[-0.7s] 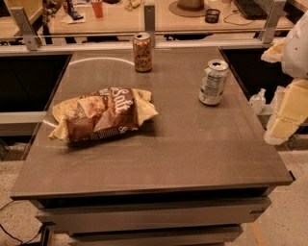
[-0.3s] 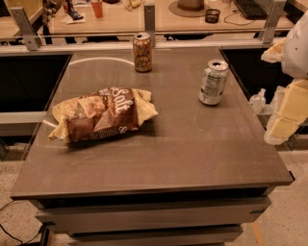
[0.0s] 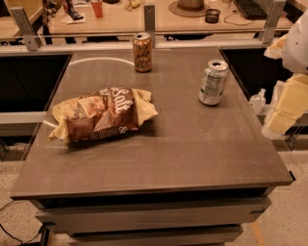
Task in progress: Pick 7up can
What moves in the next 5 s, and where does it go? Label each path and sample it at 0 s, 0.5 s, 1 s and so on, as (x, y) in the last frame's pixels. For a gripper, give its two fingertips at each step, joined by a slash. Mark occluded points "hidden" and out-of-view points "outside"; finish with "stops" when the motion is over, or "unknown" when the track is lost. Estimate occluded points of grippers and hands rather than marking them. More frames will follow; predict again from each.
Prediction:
robot gripper: (269, 135)/(267, 53) (262, 117)/(280, 51) (261, 106)/(288, 49) (260, 103)/(288, 50) (253, 106)/(276, 55) (250, 106)/(274, 56) (242, 106)/(268, 59) (233, 106)/(260, 63) (226, 110)/(252, 70) (219, 110)/(244, 72) (212, 107)/(236, 70)

